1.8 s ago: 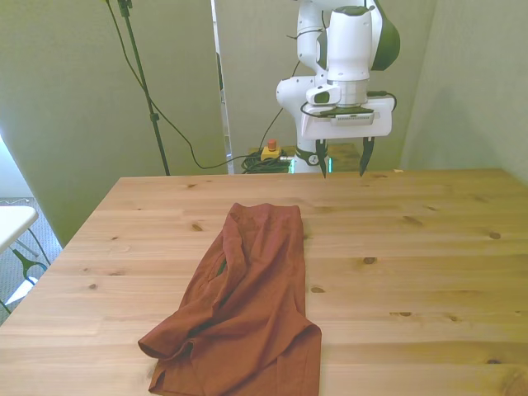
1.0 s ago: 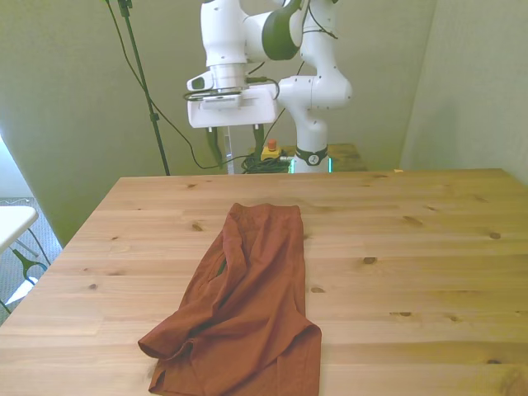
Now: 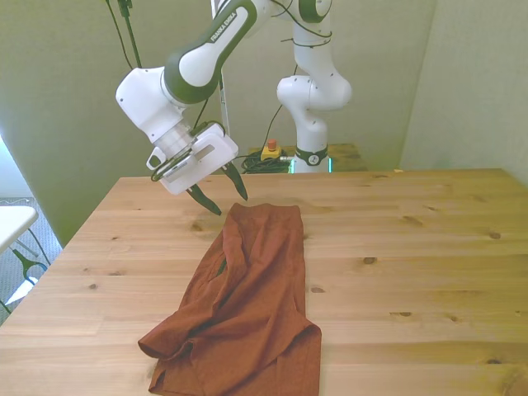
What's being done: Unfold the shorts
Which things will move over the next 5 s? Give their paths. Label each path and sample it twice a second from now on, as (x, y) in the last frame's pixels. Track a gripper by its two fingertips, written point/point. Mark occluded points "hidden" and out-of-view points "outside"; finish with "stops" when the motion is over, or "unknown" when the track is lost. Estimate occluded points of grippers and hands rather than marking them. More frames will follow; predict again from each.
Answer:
rust-brown shorts: (244, 310) (244, 310) (244, 310) (244, 310) (244, 310) (244, 310) (246, 307) (248, 304) (250, 300) (252, 297) (255, 294)
gripper: (220, 210)/(244, 197) (229, 211)/(253, 194) (236, 212)/(258, 193) (234, 216)/(250, 201) (240, 214)/(246, 209) (242, 212)/(242, 211) (250, 199)/(250, 199) (263, 185)/(263, 185) (272, 180)/(272, 180) (306, 177)/(306, 177) (337, 185)/(340, 181)

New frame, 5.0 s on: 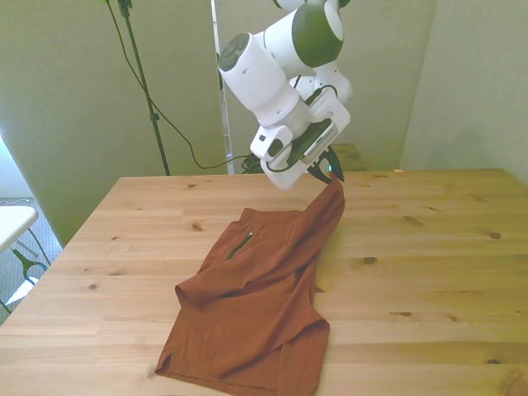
rust-brown shorts: (255, 294) (257, 295) (259, 297) (259, 297) (259, 297) (259, 297) (259, 297) (260, 297) (266, 298) (280, 303) (299, 309)
gripper: (337, 185)/(340, 181) (336, 205)/(354, 193) (220, 255)/(260, 250) (188, 256)/(220, 272) (191, 273)/(222, 291) (199, 277)/(222, 290) (209, 281)/(217, 286) (232, 280)/(232, 280) (297, 267)/(297, 267) (392, 298)/(392, 298) (459, 297)/(468, 299)

